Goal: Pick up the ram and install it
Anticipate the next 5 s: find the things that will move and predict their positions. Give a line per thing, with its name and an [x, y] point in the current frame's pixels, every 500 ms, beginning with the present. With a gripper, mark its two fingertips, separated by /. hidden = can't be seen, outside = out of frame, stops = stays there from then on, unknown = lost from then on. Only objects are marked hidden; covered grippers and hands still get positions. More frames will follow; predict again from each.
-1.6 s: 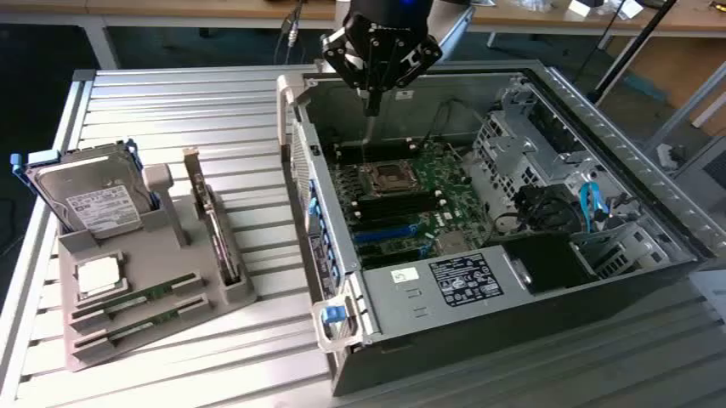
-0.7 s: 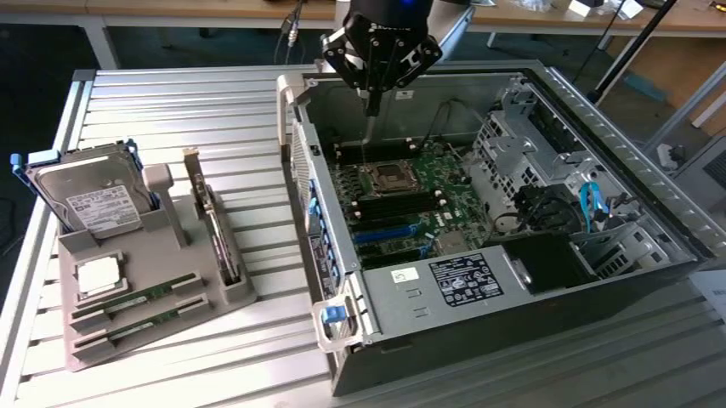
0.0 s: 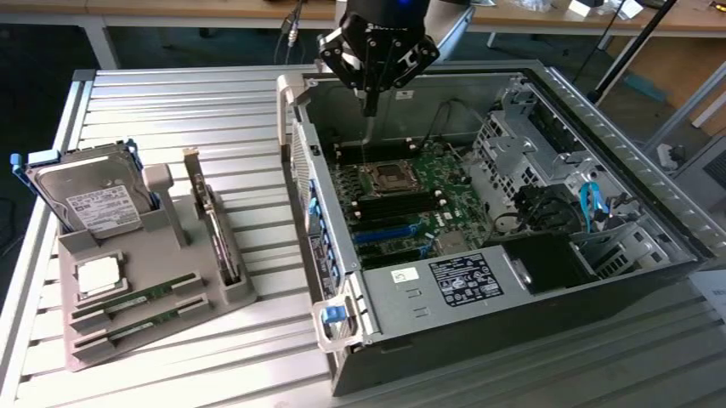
black robot gripper: [366, 114]/[373, 114] [361, 115]/[368, 115] [356, 116]/[363, 116] [349, 116]/[356, 116] [341, 117]/[348, 117] [331, 118]/[338, 118] [322, 119]/[329, 119] [318, 119]/[325, 119] [313, 120]/[320, 120] [307, 120]/[314, 120] [297, 121]/[304, 121]

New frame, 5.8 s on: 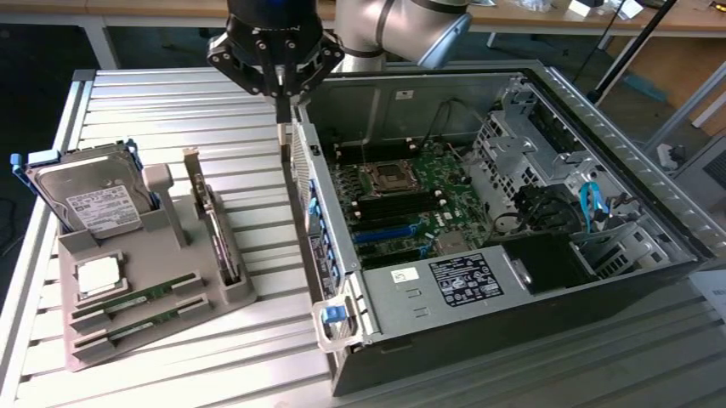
black robot gripper: [280, 122]/[288, 122] [268, 123]/[276, 123] [254, 124]/[262, 124] [239, 125]/[247, 124] [223, 126]/[231, 125] [207, 127]/[216, 126] [191, 129]/[200, 127] [178, 130]/[187, 129] [169, 131]/[178, 130] [160, 132]/[170, 131] [151, 134]/[161, 132]

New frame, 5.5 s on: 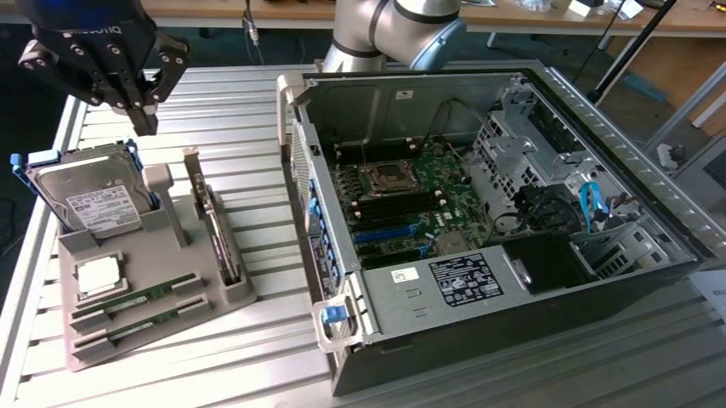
black robot gripper: [142, 135]/[152, 134] [142, 139]/[152, 138] [142, 143]/[152, 141] [141, 145]/[152, 144] [141, 147]/[151, 146] [141, 150]/[151, 148] [141, 152]/[151, 151] stops

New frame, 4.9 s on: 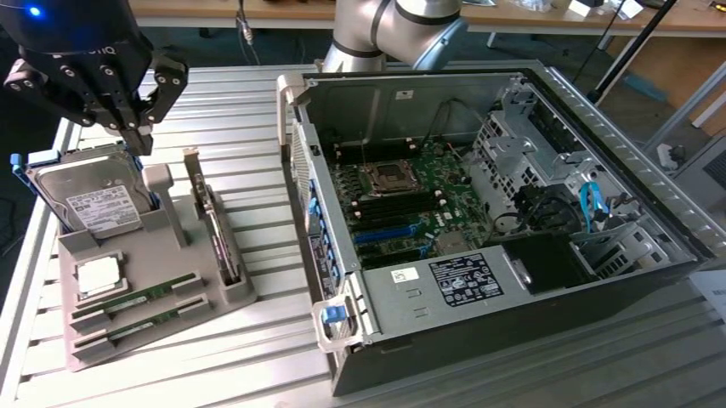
black robot gripper: [137, 155]/[147, 154] [134, 159]/[144, 158] [130, 162]/[141, 161] [127, 165]/[137, 164] [127, 165]/[137, 164] [127, 167]/[137, 166] [127, 169]/[137, 168] [126, 174]/[136, 172] [125, 179]/[136, 178] [125, 184]/[136, 183] [124, 187]/[135, 186]

